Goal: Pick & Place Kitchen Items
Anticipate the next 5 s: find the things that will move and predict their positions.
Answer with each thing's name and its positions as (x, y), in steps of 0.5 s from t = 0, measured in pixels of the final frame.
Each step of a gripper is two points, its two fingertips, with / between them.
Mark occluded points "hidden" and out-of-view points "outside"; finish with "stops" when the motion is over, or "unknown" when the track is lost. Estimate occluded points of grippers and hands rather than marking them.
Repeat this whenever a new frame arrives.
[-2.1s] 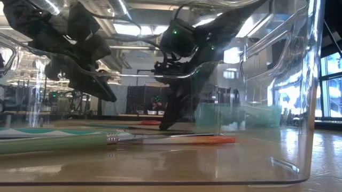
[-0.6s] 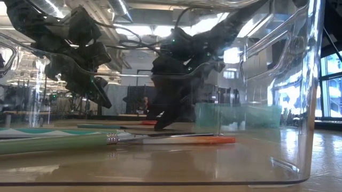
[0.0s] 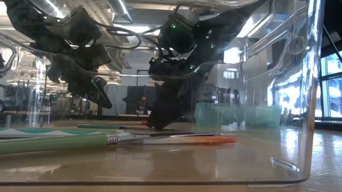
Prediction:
teal-handled table knife: (129, 128) (129, 128) (130, 128) (136, 127) (151, 125) (151, 125) (153, 125) (155, 124) (152, 124) (147, 124) (144, 123)
robot's left gripper: (112, 107)/(108, 105) (113, 107)/(110, 106) (114, 106)/(112, 106) (113, 107)/(111, 106) (112, 106)/(109, 102) (117, 113)/(113, 110) (139, 119)/(135, 118) (143, 127)/(139, 126) (137, 133)/(137, 133) (131, 126)/(131, 126) (127, 126)/(127, 126)
robot's right gripper: (155, 140)/(163, 141) (157, 146)/(163, 143) (159, 145)/(163, 142) (160, 141)/(163, 139) (176, 133)/(178, 129) (177, 133)/(179, 129) (178, 133)/(180, 129) (184, 130)/(185, 125) (183, 129)/(185, 125) (169, 113)/(174, 107) (156, 119)/(166, 119)

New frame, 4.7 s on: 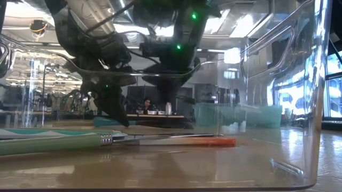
teal-handled table knife: (143, 123) (144, 123) (144, 123) (144, 123) (144, 123) (148, 123) (150, 116) (148, 104) (146, 98) (141, 87) (132, 59)
robot's left gripper: (128, 125)/(127, 125) (128, 126)/(128, 126) (128, 126)/(127, 126) (127, 126)/(126, 126) (126, 126)/(126, 126) (129, 124)/(128, 124) (139, 109)/(135, 109) (141, 107)/(136, 107) (141, 106)/(139, 106) (135, 104)/(135, 104) (126, 59)/(126, 59)
robot's right gripper: (163, 103)/(170, 97) (162, 127)/(172, 126) (166, 128)/(172, 127) (159, 116)/(164, 115) (171, 134)/(174, 133) (172, 132)/(172, 132) (176, 127)/(176, 127) (175, 113)/(175, 113) (168, 98)/(168, 98) (174, 93)/(177, 93) (172, 27)/(174, 35)

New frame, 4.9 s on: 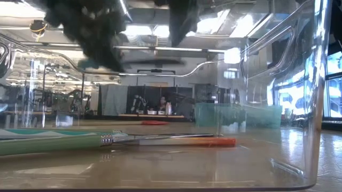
teal-handled table knife: (131, 63) (136, 39) (140, 14) (138, 24) (133, 56) (135, 73) (143, 86) (154, 107) (150, 137) (150, 143) (150, 143)
clear plastic bin: (161, 98) (161, 98) (161, 98) (161, 98) (161, 98) (161, 98) (164, 97) (171, 95) stops
robot's left gripper: (125, 75)/(125, 75) (142, 11)/(142, 11) outside (89, 47)/(89, 47) (82, 93)/(81, 93) (70, 91)/(69, 90) (102, 104)/(101, 103) (124, 131)/(122, 130) (150, 91)/(149, 78) (161, 24)/(164, 9) (129, 40)/(133, 38)
robot's right gripper: (169, 41)/(172, 48) outside outside outside outside outside outside outside outside outside outside

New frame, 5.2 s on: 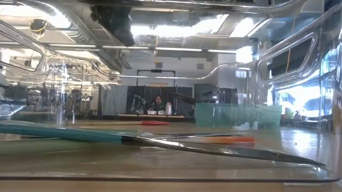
red spatula with wooden handle: (121, 123) (121, 123) (121, 123) (121, 123) (121, 123) (121, 123) (122, 123) (143, 124) (170, 125) (174, 125) (174, 125)
robot's left gripper: (129, 46)/(132, 46) (107, 90)/(109, 90) (125, 96)/(127, 95) (145, 114)/(147, 113) (156, 124)/(158, 122) (152, 110)/(153, 109) (141, 120)/(142, 119) (142, 124)/(143, 124) (143, 119)/(143, 118) (147, 105)/(147, 105) (143, 120)/(143, 120)
robot's right gripper: outside (180, 23)/(184, 33) (174, 49)/(177, 59) (172, 43)/(175, 55) (175, 44)/(178, 56) (172, 44)/(176, 55) (171, 44)/(175, 55) (171, 43)/(175, 54) (171, 43)/(175, 54) (178, 74)/(184, 80) (182, 80)/(188, 88)

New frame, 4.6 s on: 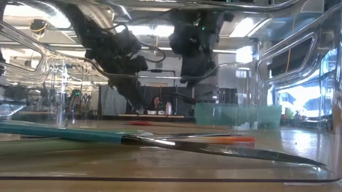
red spatula with wooden handle: (174, 125) (174, 125) (174, 125) (174, 125) (172, 125) (164, 126) (145, 124) (133, 123) (133, 123) (133, 123) (166, 126)
robot's left gripper: (147, 105)/(146, 105) (142, 125)/(142, 124) (136, 116)/(135, 113) (156, 113)/(156, 113) (156, 125)/(155, 124) (149, 130)/(152, 130) (152, 132)/(152, 134) (155, 96)/(156, 95) (128, 110)/(132, 108) (128, 121)/(132, 119) (133, 124)/(138, 123)
robot's right gripper: (181, 82)/(187, 88) (182, 80)/(188, 87) (183, 79)/(189, 87) (183, 78)/(189, 86) (186, 79)/(192, 87) (186, 79)/(192, 87) (188, 79)/(193, 87) (184, 79)/(189, 87) (166, 82)/(174, 89) (165, 79)/(173, 87) (168, 81)/(174, 88)

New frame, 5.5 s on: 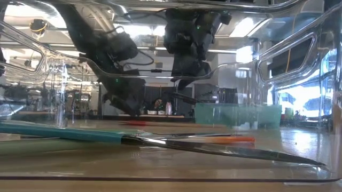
red spatula with wooden handle: (168, 124) (168, 124) (168, 124) (168, 124) (168, 124) (169, 125) (170, 127) (164, 128) (158, 128) (154, 129) (155, 129)
robot's left gripper: (136, 115)/(140, 114) (138, 124)/(141, 123) (138, 127)/(141, 126) (154, 108)/(155, 108) (158, 114)/(159, 114) (154, 130)/(154, 130) (152, 134)/(151, 134) (143, 136)/(143, 139) (144, 136)/(145, 135) (147, 132)/(147, 130) (143, 137)/(142, 137)
robot's right gripper: (172, 81)/(179, 89) (172, 81)/(179, 88) (172, 81)/(179, 89) (173, 82)/(181, 89) (180, 85)/(187, 92) (182, 85)/(189, 92) (182, 85)/(189, 92) (183, 85)/(189, 92) (188, 82)/(191, 90) (196, 92)/(196, 98) (200, 114)/(201, 123)

